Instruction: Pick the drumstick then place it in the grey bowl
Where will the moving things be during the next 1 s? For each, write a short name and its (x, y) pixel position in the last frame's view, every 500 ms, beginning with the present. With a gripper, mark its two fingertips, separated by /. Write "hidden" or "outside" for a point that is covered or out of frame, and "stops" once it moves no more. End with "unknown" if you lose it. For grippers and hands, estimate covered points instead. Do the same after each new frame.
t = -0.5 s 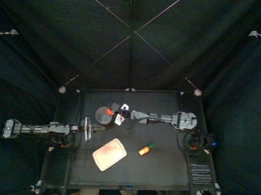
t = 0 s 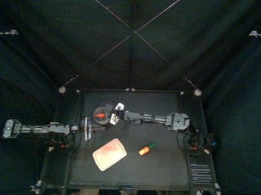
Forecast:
right gripper: (103, 117)/(106, 109) (108, 119)/(112, 110) (125, 125)/(127, 116)

